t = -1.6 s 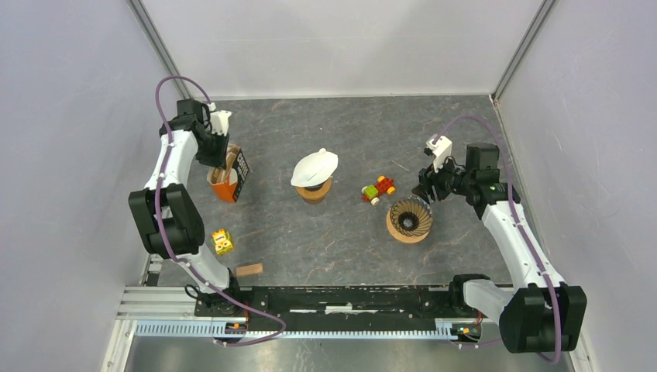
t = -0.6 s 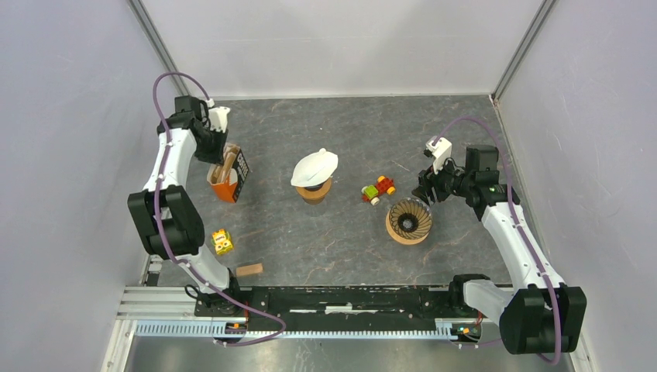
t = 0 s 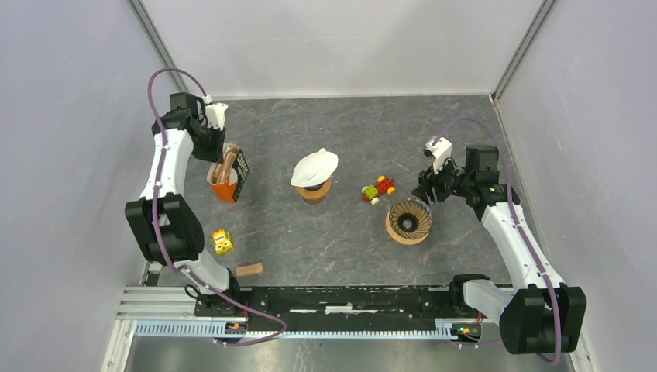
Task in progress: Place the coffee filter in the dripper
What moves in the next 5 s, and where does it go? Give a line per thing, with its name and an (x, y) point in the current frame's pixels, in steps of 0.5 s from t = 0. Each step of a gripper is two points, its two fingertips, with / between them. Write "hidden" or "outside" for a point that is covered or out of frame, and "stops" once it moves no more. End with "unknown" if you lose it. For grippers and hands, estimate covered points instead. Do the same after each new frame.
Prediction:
robot's left gripper: (219, 161)/(222, 162) (223, 168)/(225, 168) (224, 167)/(224, 167) (220, 160)/(220, 160) (217, 159)/(217, 159) (223, 164)/(224, 165) (219, 168)/(227, 170) (210, 176)/(221, 179) (206, 172)/(214, 174) (217, 163)/(225, 166) (219, 157)/(228, 160)

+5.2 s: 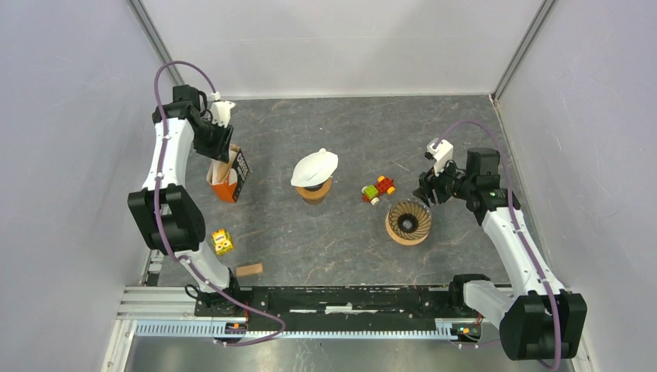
brown paper coffee filter: (226, 164) (226, 164) (226, 164) (222, 161) (208, 127) (267, 120) (326, 130) (365, 164) (366, 167) (368, 177) (377, 184)
robot's left gripper: (220, 158)/(228, 161) (219, 160)/(225, 163) (224, 167)/(224, 167) (218, 154)/(218, 154) (203, 120)/(203, 120) (242, 95)/(242, 95) (314, 127)/(314, 127) (356, 153)/(356, 153) (360, 149)/(361, 152) (364, 154)/(368, 163) (364, 174)/(370, 188)
robot's right gripper: (413, 192)/(426, 179) (414, 192)/(426, 179) (413, 192)/(426, 179) (416, 188)/(429, 175) (417, 162)/(431, 145) (393, 159)/(404, 137) (378, 151)/(389, 114) (381, 166)/(384, 136) (373, 174)/(373, 174) (375, 177)/(375, 177) (383, 181)/(383, 181)

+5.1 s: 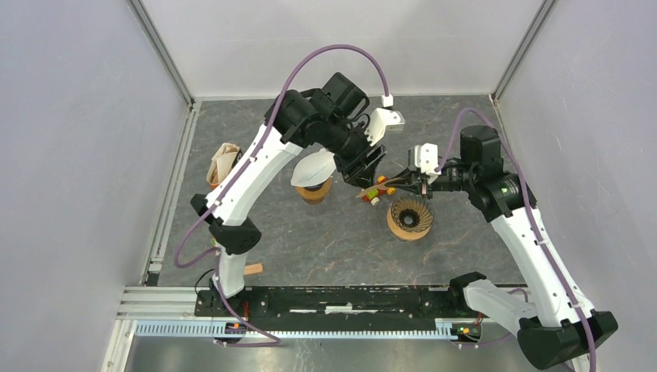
brown paper coffee filter: (380, 186) (379, 189) (374, 189) (374, 193) (374, 194) stops
robot's left gripper: (366, 174)/(372, 188) (356, 169)/(365, 188) (332, 180)/(338, 205) (345, 186)/(346, 201) (353, 187)/(353, 192) (355, 188)/(355, 189) (353, 186)/(353, 187) (356, 184)/(356, 186) (354, 189)/(354, 191) stops
robot's right gripper: (385, 182)/(385, 182) (386, 188)/(386, 188) (380, 193)/(380, 193) (379, 197)/(379, 197) stops

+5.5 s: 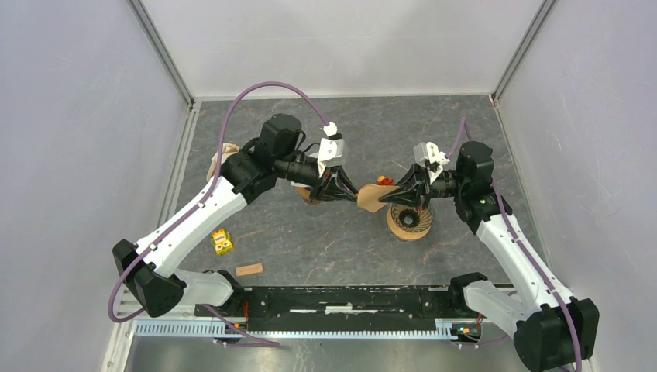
brown paper coffee filter: (376, 197) (376, 197) (376, 197) (376, 195) (375, 184) (374, 159) (379, 146) (380, 143) (382, 145) (382, 152) (384, 153)
robot's left gripper: (357, 193)/(357, 198) (359, 192)/(359, 197) (362, 194)/(361, 198) (365, 194)/(365, 197) (366, 184)/(366, 184) (372, 139)/(372, 139) (379, 144)/(379, 144) (379, 143)/(379, 143) (380, 144)/(380, 144) stops
robot's right gripper: (379, 197)/(379, 197) (379, 197)/(379, 197) (379, 197)/(379, 197) (379, 197)/(379, 197) (379, 192)/(380, 179) (383, 151)/(399, 128) (381, 154)/(398, 132) (379, 157)/(395, 135) (379, 158)/(394, 138) (382, 155)/(395, 139) (385, 151)/(398, 137)

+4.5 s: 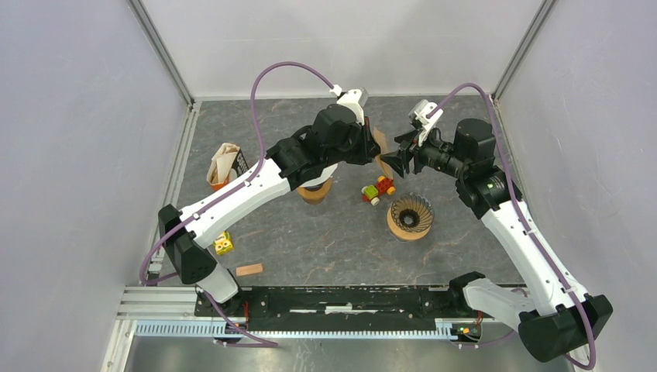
brown paper coffee filter: (382, 153) (384, 154) (388, 155) (393, 154) (395, 155) (397, 158) (403, 156) (409, 155) (409, 154) (409, 157) (409, 159)
robot's left gripper: (380, 149)/(380, 149) (381, 149)/(381, 149) (384, 151)/(384, 151) (380, 151)/(380, 151) (387, 150)/(387, 150) (391, 155)/(391, 155) (389, 150)/(398, 153) (393, 150)/(408, 154) (393, 151)/(403, 153) (402, 154)/(402, 154) (399, 157)/(399, 157)
robot's right gripper: (381, 155)/(395, 138) (386, 151)/(398, 137) (393, 145)/(395, 143) (406, 139)/(406, 139) (400, 150)/(404, 147) (399, 151)/(401, 149) (402, 148)/(402, 148) (405, 146)/(405, 146) (406, 147)/(406, 147) (410, 147)/(410, 147) (418, 147)/(418, 147)

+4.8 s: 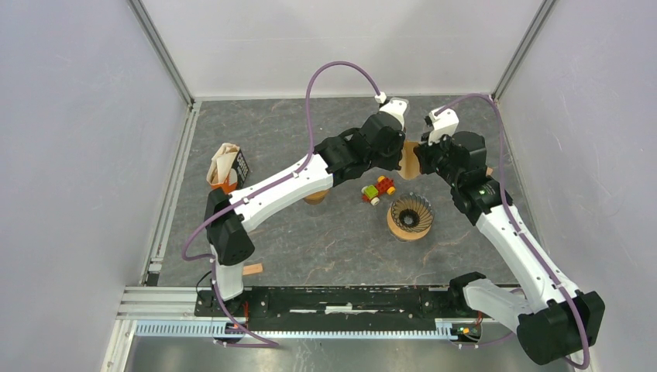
robot's left gripper: (401, 156)/(401, 156) (398, 158)/(398, 158) (392, 155)/(392, 155) (387, 159)/(395, 161) (390, 153)/(412, 159) (389, 151)/(411, 156) (387, 150)/(408, 155) (392, 150)/(402, 152) (392, 152)/(400, 154) (388, 152)/(402, 157) (396, 157)/(403, 159)

